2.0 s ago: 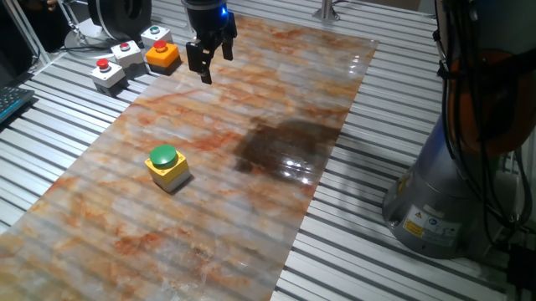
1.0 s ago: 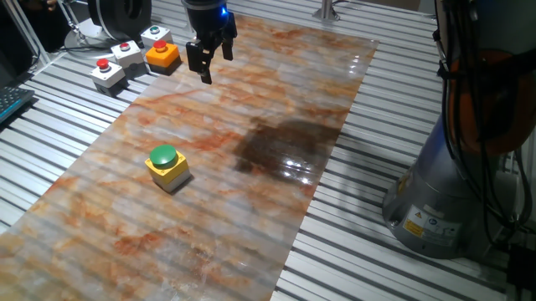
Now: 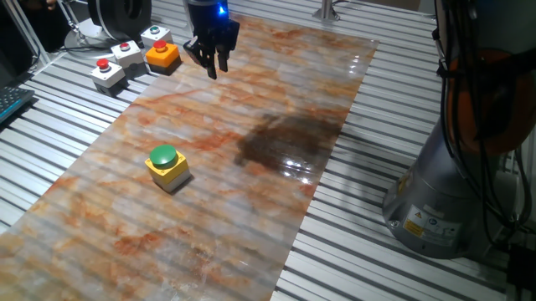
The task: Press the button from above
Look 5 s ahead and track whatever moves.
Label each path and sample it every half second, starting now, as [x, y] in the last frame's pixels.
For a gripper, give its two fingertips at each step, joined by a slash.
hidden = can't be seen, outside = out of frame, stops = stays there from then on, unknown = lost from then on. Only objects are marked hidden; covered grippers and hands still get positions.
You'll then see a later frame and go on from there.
gripper: [212, 77]/[223, 70] [218, 74]/[218, 74] [218, 74]/[218, 74] [218, 74]/[218, 74] [218, 75]/[218, 75] [217, 75]/[217, 75] [216, 76]/[216, 76] [213, 78]/[213, 78] [207, 90]/[207, 90] [201, 94]/[201, 94] [196, 101]/[196, 101]

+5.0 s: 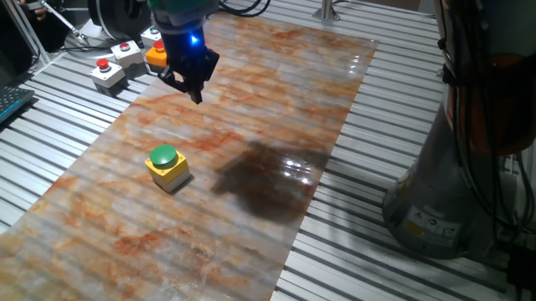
gripper: [197, 100]/[197, 100] [193, 111]/[193, 111] [184, 116]/[184, 116] [181, 120]/[181, 120] [180, 119]/[180, 119] [179, 117]/[179, 117] [178, 113]/[178, 113] [179, 119]/[179, 119] stops

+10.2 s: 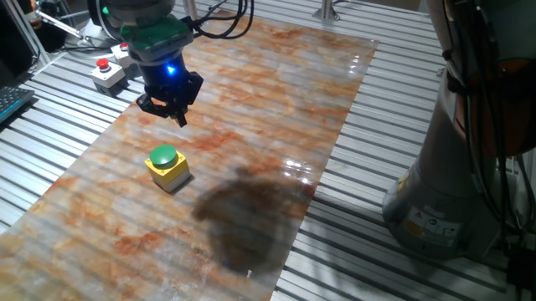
gripper: [181, 123]/[181, 123] [181, 123]/[181, 123] [181, 123]/[181, 123] [181, 123]/[181, 123] [181, 123]/[181, 123] [181, 123]/[181, 123] [181, 123]/[181, 123] [181, 123]/[181, 123] [177, 122]/[177, 122] [164, 117]/[164, 117] [158, 114]/[158, 114]

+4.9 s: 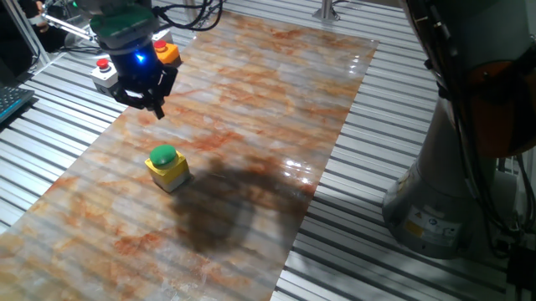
gripper: [159, 115]/[159, 115] [155, 114]/[155, 114] [155, 118]/[155, 118] [155, 122]/[155, 122] [156, 127]/[156, 127] [158, 130]/[158, 130] [158, 133]/[158, 133] [159, 135]/[159, 135] stops

